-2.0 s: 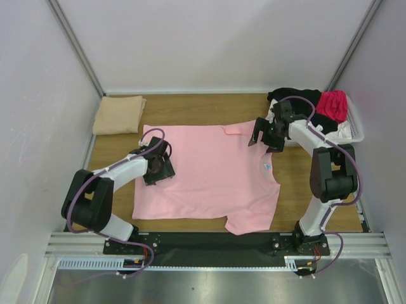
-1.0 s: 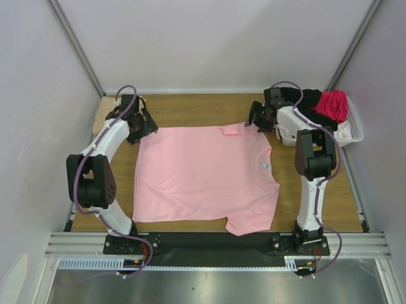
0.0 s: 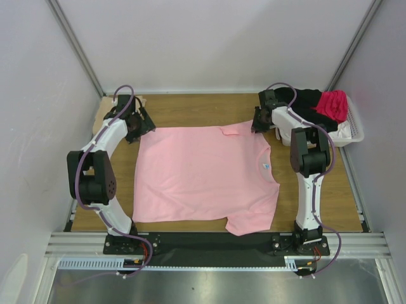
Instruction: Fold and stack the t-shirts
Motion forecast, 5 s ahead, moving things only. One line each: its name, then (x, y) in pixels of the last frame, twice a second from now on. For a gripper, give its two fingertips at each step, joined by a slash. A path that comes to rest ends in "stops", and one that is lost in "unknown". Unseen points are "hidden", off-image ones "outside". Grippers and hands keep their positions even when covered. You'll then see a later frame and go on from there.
robot's left gripper: (138, 140)/(153, 131) (139, 140)/(153, 131) (139, 140)/(154, 131) (140, 139)/(154, 131) (140, 140)/(155, 131) (140, 140)/(155, 131) (140, 140)/(155, 131) (140, 140)/(155, 131) (140, 140)/(155, 131) (141, 140)/(155, 131) (142, 123)/(156, 115)

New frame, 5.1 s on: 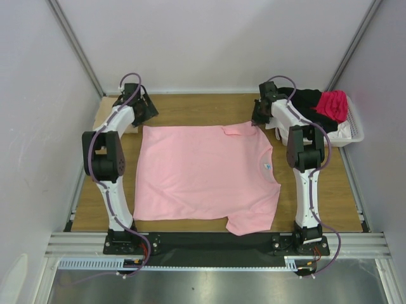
robot's left gripper: (142, 123)/(155, 116) (141, 128)/(154, 121) (143, 128)/(153, 123) (148, 126)/(148, 126) (148, 125)/(149, 125) (140, 124)/(152, 120) (136, 129)/(145, 126) (139, 129)/(147, 126) (141, 127)/(148, 125) (142, 129)/(148, 127) (144, 129)/(144, 129)

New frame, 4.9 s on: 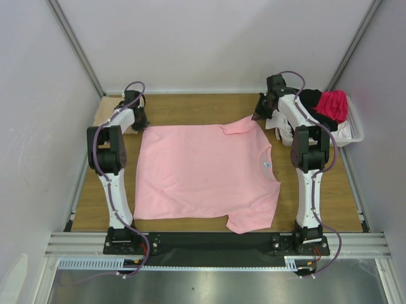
robot's right gripper: (253, 119)/(253, 119) (252, 116)/(252, 116) (247, 117)/(254, 121) (249, 123)/(257, 126) (251, 128)/(258, 129) (252, 127)/(256, 128) (251, 125)/(255, 126) stops

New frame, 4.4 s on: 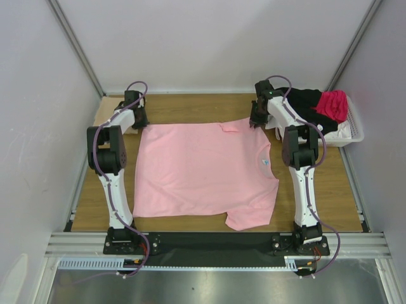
pink t-shirt: (206, 172) (206, 170) (206, 168) (206, 165) (206, 162) (206, 163) (206, 166) (206, 171) (206, 176) stops
robot's left gripper: (144, 127)/(144, 127) (144, 127)/(144, 127) (145, 123)/(145, 123) (148, 117)/(148, 117) (145, 116)/(145, 116) (145, 116)/(145, 116) (145, 122)/(145, 122) (142, 128)/(142, 128) (141, 140)/(141, 140) (140, 133)/(140, 133) (141, 134)/(141, 134)
robot's right gripper: (251, 127)/(254, 127) (253, 128)/(253, 128) (253, 114)/(253, 114) (253, 102)/(253, 102) (256, 98)/(256, 98) (258, 105)/(258, 105) (261, 113)/(261, 113) (266, 127)/(266, 127) (269, 146)/(269, 146) (268, 150)/(268, 150) (267, 157)/(267, 157)

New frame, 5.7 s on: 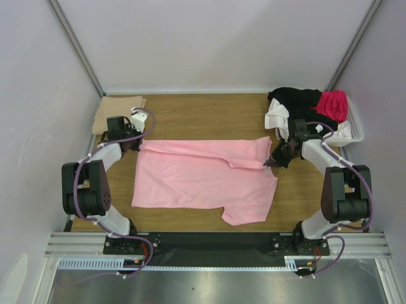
robot's left gripper: (142, 142)/(142, 142) (134, 136)/(146, 140) (156, 134)/(172, 135) (154, 145)/(168, 142) (155, 146)/(170, 141) (153, 151)/(168, 145) (153, 151)/(167, 146) (152, 151)/(167, 146) (152, 151)/(167, 146) (175, 126)/(190, 124) (217, 130)/(230, 124)
robot's right gripper: (265, 164)/(265, 164) (259, 152)/(271, 162) (250, 137)/(263, 144) (245, 138)/(258, 144) (249, 138)/(262, 144) (248, 140)/(260, 145) (239, 143)/(250, 147) (243, 142)/(254, 147) (251, 153)/(264, 158) (257, 155)/(269, 161) (260, 159)/(269, 165)

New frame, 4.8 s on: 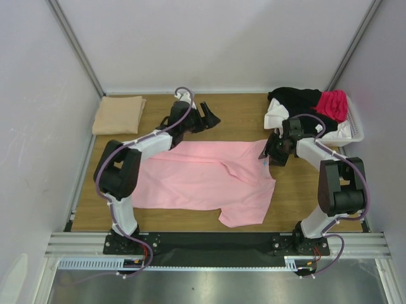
robot's left gripper: (206, 125)/(220, 121) (225, 136)/(236, 128) (225, 144)/(234, 134) (224, 144)/(232, 133) (224, 144)/(231, 133) (224, 144)/(231, 133) (224, 144)/(231, 133) (225, 144)/(234, 135) (201, 123)/(213, 116) (153, 140)/(168, 130) (164, 143)/(178, 136)
robot's right gripper: (260, 157)/(269, 163) (259, 156)/(266, 160) (258, 157)/(264, 161) (257, 158)/(263, 162) (257, 160)/(264, 163) (261, 163)/(261, 163) (265, 168)/(265, 168) (257, 151)/(263, 153) (239, 138)/(245, 140) (205, 144)/(210, 146) (203, 145)/(207, 147)

